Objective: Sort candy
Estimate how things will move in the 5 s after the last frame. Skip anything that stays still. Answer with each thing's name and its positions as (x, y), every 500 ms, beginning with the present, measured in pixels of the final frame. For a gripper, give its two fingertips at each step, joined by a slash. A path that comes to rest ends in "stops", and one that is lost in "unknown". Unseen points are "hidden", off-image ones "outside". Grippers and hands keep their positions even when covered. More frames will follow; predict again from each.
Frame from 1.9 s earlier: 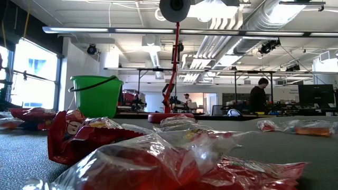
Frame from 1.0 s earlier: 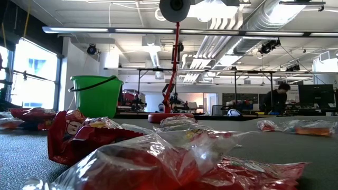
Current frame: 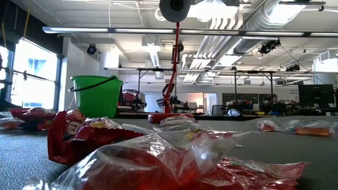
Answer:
teal candy in clear wrapper: hidden hidden (102, 16) (98, 24) hidden hidden hidden hidden hidden hidden hidden
small red candy in clear wrapper: (267, 126) (267, 126) (267, 126) (267, 126) (267, 126) (267, 126) (267, 126) (266, 126) (258, 126) (257, 126) (256, 126)
right gripper: outside outside (221, 1)/(224, 6) (221, 1)/(224, 6) (232, 13)/(237, 18) (274, 64)/(284, 71) (263, 92)/(275, 99) (253, 115)/(266, 123) (245, 118)/(257, 127) (248, 115)/(264, 124) (253, 121)/(269, 129)
left gripper: outside outside (110, 19)/(113, 20) (104, 27)/(108, 27) (106, 28)/(115, 27) (107, 10)/(132, 12) (105, 6)/(129, 7) (104, 2)/(127, 3) outside outside outside

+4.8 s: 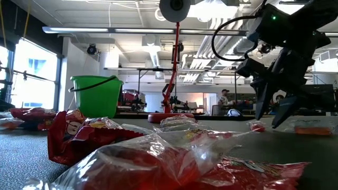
small red candy in clear wrapper: (257, 126) (254, 126) (252, 125) (250, 124) (236, 122) (184, 60) hidden hidden hidden hidden hidden
right gripper: (257, 120)/(273, 128) (248, 123)/(263, 130) (243, 125)/(260, 130) (242, 127)/(254, 130) (229, 126)/(233, 128) (180, 56)/(182, 59) outside outside outside outside outside

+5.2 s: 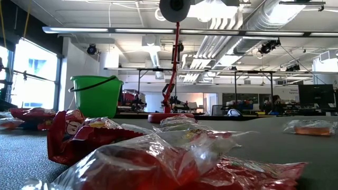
small red candy in clear wrapper: hidden hidden hidden hidden hidden hidden hidden (95, 12) (96, 29) (95, 53) hidden
right gripper: outside outside outside outside outside outside outside (204, 16)/(213, 24) (204, 18)/(214, 25) (206, 21)/(216, 27) (215, 27)/(226, 34)
left gripper: outside outside outside outside outside outside outside (96, 8)/(98, 7) (98, 25)/(101, 24) (97, 50)/(100, 49) (98, 50)/(105, 48)

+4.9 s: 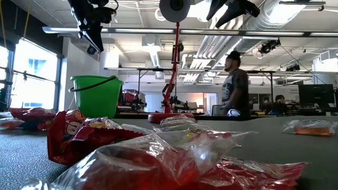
teal candy in clear wrapper: (308, 125) (308, 125) (308, 125) (308, 125) (308, 125) (303, 120) (215, 39) hidden hidden hidden hidden
right gripper: (206, 21)/(216, 27) (251, 53)/(266, 58) (279, 80)/(295, 84) (297, 104)/(311, 107) (313, 125)/(323, 126) (306, 120)/(311, 121) (218, 46)/(221, 49) outside outside outside outside
left gripper: (99, 53)/(104, 51) (94, 39)/(113, 38) (93, 28)/(113, 26) (95, 18)/(108, 14) (97, 9)/(105, 3) outside outside outside outside outside outside

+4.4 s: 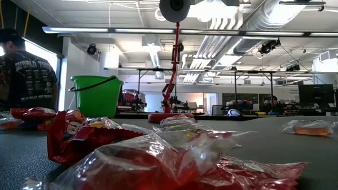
teal candy in clear wrapper: hidden hidden hidden hidden hidden hidden (90, 28) (92, 45) (93, 55) hidden hidden
right gripper: outside outside outside outside outside outside (197, 12)/(206, 19) (197, 17)/(207, 24) (206, 25)/(216, 31) (227, 38)/(237, 43) (247, 50)/(258, 54)
left gripper: outside outside outside outside outside (123, 14)/(125, 13) (100, 32)/(103, 31) (101, 50)/(104, 49) (101, 57)/(108, 56) (98, 48)/(114, 47) (95, 40)/(120, 39)

